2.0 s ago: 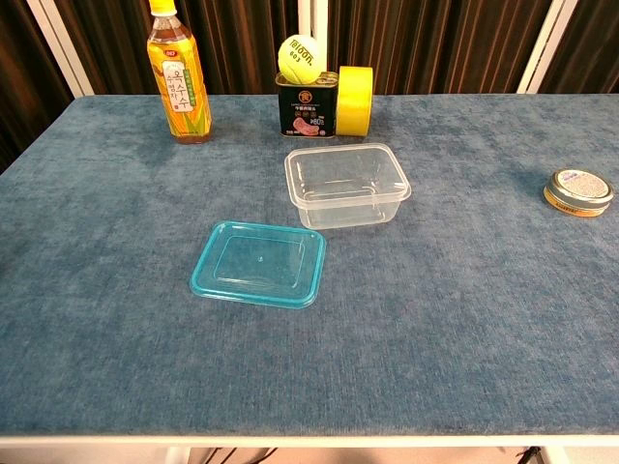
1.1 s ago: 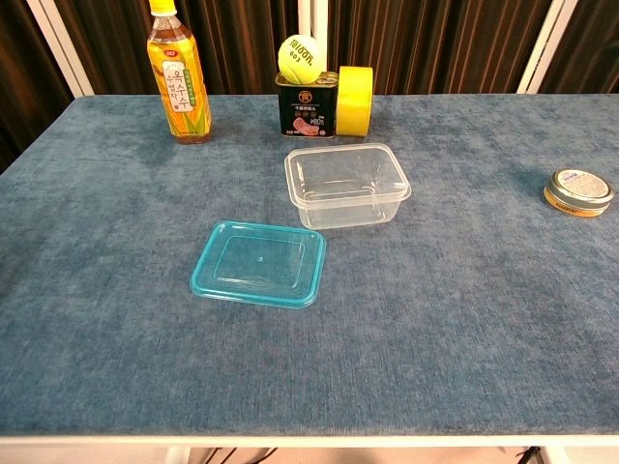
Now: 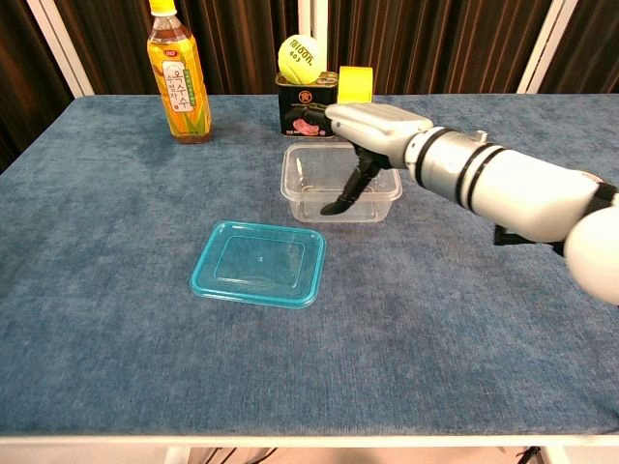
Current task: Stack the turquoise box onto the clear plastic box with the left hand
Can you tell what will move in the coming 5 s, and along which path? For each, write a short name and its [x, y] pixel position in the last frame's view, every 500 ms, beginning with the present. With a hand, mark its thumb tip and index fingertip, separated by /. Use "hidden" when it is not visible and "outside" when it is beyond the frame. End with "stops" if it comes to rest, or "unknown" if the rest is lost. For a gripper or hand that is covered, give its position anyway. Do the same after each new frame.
turquoise plastic lid: [258, 263] [258, 263] [258, 263] [258, 263] [258, 263] [258, 263] [258, 263] [261, 261] [236, 226] [235, 174] [302, 133]
clear plastic box: [341, 182] [330, 174] stops
left robot hand: outside outside [35, 241]/[123, 117] [132, 260]/[214, 167] [186, 299]/[265, 214] [207, 303]/[275, 220] [221, 305]/[283, 222] [227, 305]/[285, 224] [204, 270]/[260, 189] [200, 218]/[259, 136] [260, 167]/[330, 100]
right robot hand: [322, 213]/[285, 117] [302, 199]/[268, 105] [466, 128]/[484, 2] outside outside outside outside outside outside outside outside

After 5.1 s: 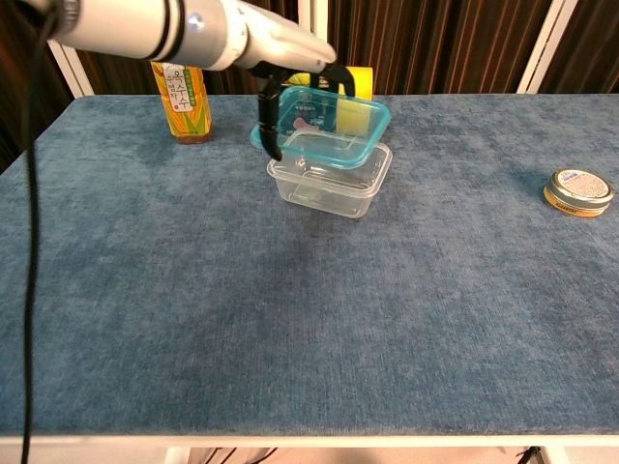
turquoise plastic lid: [322, 127] [346, 141] [337, 152] [335, 151] [332, 153] [332, 155] stops
left robot hand: [279, 159]/[351, 96] [306, 168]/[376, 115] [299, 177]/[365, 128] [298, 177]/[361, 127] [298, 181]/[356, 128] [300, 184]/[357, 131] [297, 188]/[354, 134] [296, 189]/[352, 133] [294, 185]/[353, 124] [282, 187]/[342, 126] [271, 198]/[327, 143]

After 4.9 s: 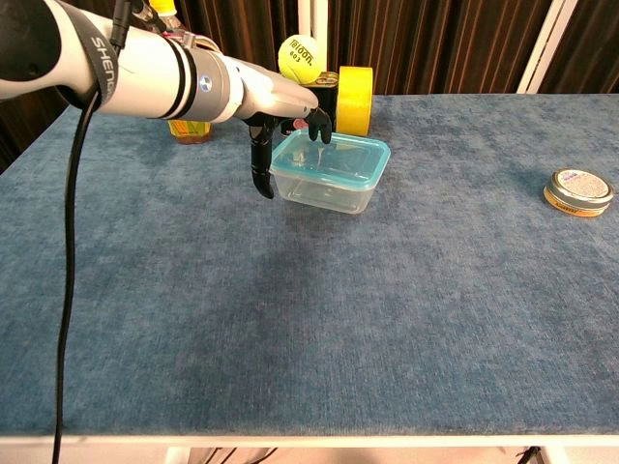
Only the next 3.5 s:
left robot hand: [271, 197]/[327, 142] [272, 200]/[327, 144] [238, 215]/[308, 152] [235, 229]/[302, 166] [288, 232]/[361, 168] [304, 239]/[374, 176] [252, 200]/[310, 124] [78, 129]/[104, 29]

